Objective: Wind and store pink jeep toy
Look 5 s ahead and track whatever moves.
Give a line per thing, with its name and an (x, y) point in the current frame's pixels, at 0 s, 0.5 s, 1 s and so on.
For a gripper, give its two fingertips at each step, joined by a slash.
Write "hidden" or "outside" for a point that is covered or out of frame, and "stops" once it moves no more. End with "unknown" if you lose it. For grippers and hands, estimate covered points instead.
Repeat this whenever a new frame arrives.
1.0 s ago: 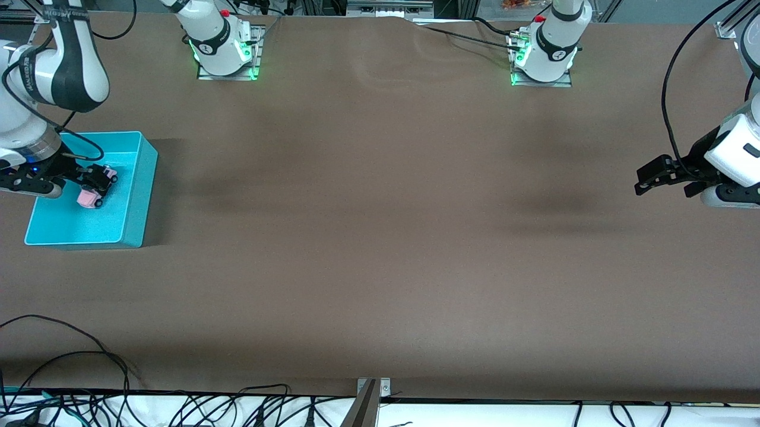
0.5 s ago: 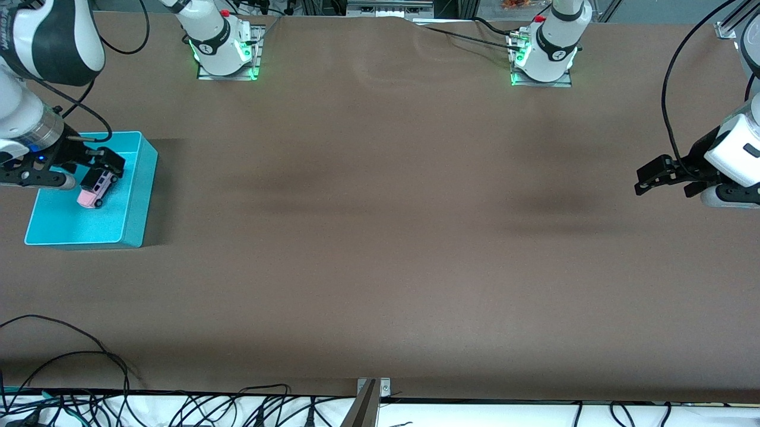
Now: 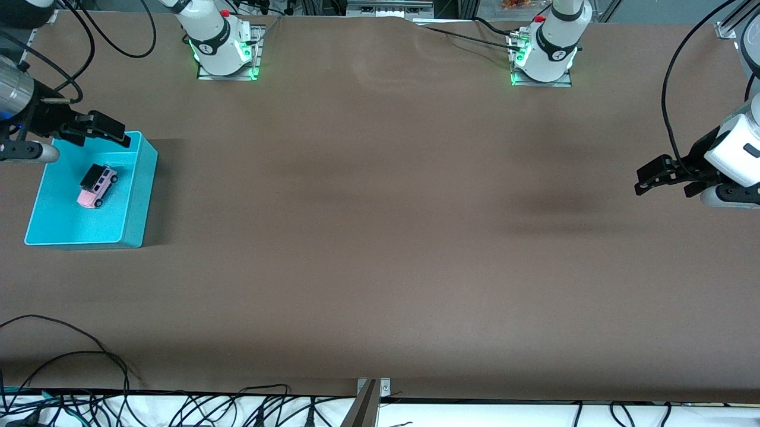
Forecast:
robot's right gripper: (84, 142)/(126, 143) (67, 139)/(113, 139) (53, 141)/(102, 139) (52, 143)/(101, 142) stops

